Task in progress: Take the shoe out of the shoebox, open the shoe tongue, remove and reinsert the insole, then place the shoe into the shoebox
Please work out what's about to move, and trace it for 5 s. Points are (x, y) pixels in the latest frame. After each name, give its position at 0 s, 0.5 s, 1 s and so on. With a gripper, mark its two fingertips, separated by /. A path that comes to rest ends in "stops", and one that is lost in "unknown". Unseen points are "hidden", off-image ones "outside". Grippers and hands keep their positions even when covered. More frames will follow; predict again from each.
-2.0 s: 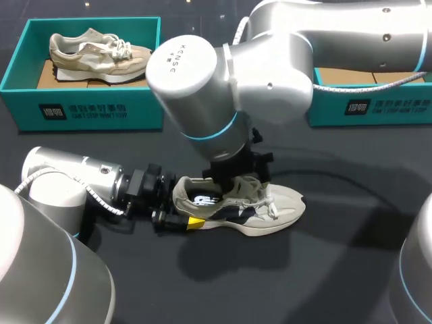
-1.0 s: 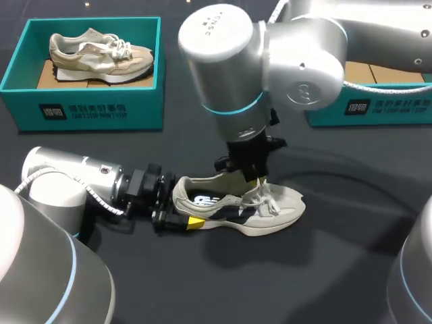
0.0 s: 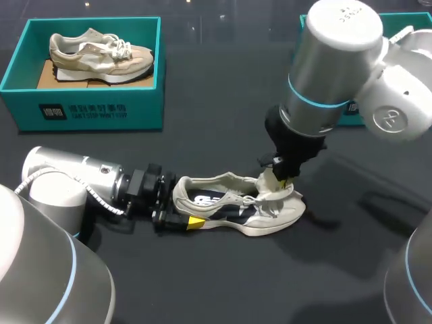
robot's right gripper: (280, 184)/(281, 184) (288, 194)/(291, 193) (287, 199)/(308, 194) (290, 198)/(313, 193) (288, 197)/(312, 191) (284, 180)/(311, 170) (271, 164)/(291, 150) (245, 156)/(245, 156) (218, 170)/(218, 170) (210, 178)/(210, 178) (213, 182)/(213, 181)

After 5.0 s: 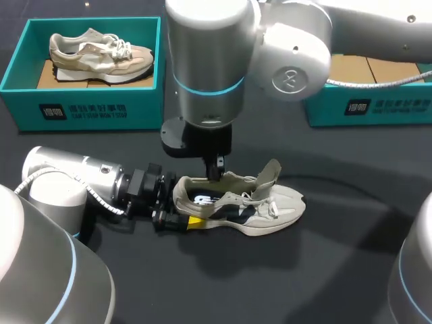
robot's right gripper: (213, 182)/(213, 181) (207, 193)/(207, 193) (205, 194)/(205, 194) (209, 196)/(209, 196) (214, 202)/(214, 201) (229, 199)/(229, 199) (234, 207)/(235, 194) (234, 213)/(235, 202) (234, 212)/(235, 209) (236, 207)/(236, 206) (240, 200)/(240, 199)

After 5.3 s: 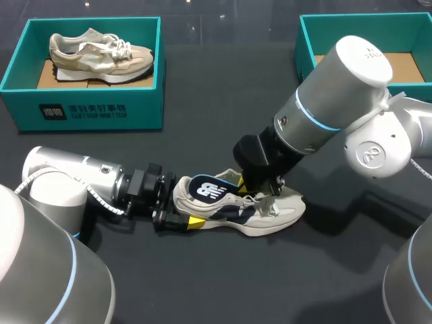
black insole with white logo: (241, 200) (233, 197) (224, 195) (222, 194) (222, 194) (222, 194) (222, 194) (222, 194) (222, 194) (216, 190) (207, 185)
robot's right gripper: (241, 193)/(241, 192) (230, 188)/(230, 188) (220, 187)/(218, 184) (220, 189)/(216, 177) (216, 196)/(208, 167) (208, 186)/(206, 174) (205, 190)/(203, 182) (206, 195)/(205, 190) (205, 194)/(203, 191) (200, 194)/(200, 193) (189, 184)/(188, 183)

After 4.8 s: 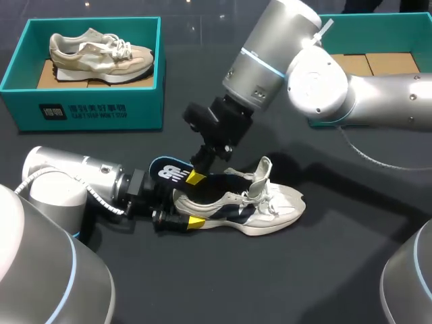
black insole with white logo: (208, 186) (207, 184) (197, 169) (199, 166) (205, 154) (219, 143) (244, 136) (271, 146) (296, 160) (308, 172) (315, 185)
robot's right gripper: (190, 185)/(189, 184) (189, 184)/(188, 183) (178, 166)/(178, 165) (180, 164)/(179, 163) (190, 150)/(190, 148) (202, 124)/(202, 123) (238, 125)/(237, 124) (265, 134)/(264, 133) (282, 143)/(282, 142) (306, 158)/(306, 157) (309, 169)/(308, 167)

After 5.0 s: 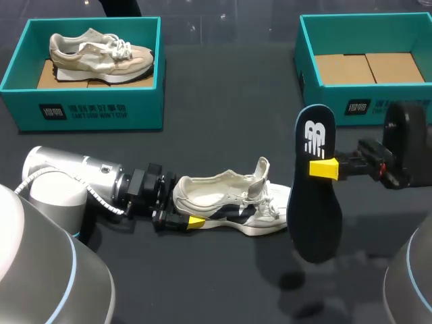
white and navy sneaker: (238, 205) (236, 204) (234, 204) (229, 202) stops
robot's left gripper: (209, 194)/(204, 221) (209, 194)/(204, 222) (199, 194)/(195, 223) (183, 196)/(177, 224) (179, 192)/(174, 219) (170, 184)/(171, 213) (178, 177)/(173, 206) (183, 175)/(179, 205) (202, 159)/(200, 189) (212, 159)/(210, 188) (223, 169)/(222, 195)

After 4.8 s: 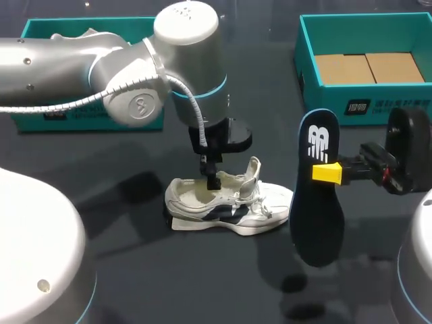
white and navy sneaker: (229, 203) (229, 203) (228, 201) (224, 196) (221, 192) (217, 194) (214, 198) (216, 200) (222, 199) (227, 200) (229, 200)
robot's left gripper: (218, 165)/(217, 191) (227, 179)/(227, 197) (226, 189)/(226, 190) (225, 184)/(225, 184) (222, 177)/(221, 178) (224, 178)/(223, 178) (225, 187)/(224, 187) (227, 190)/(227, 190) (232, 193)/(232, 193) (236, 194)/(235, 194) (260, 181)/(236, 183)

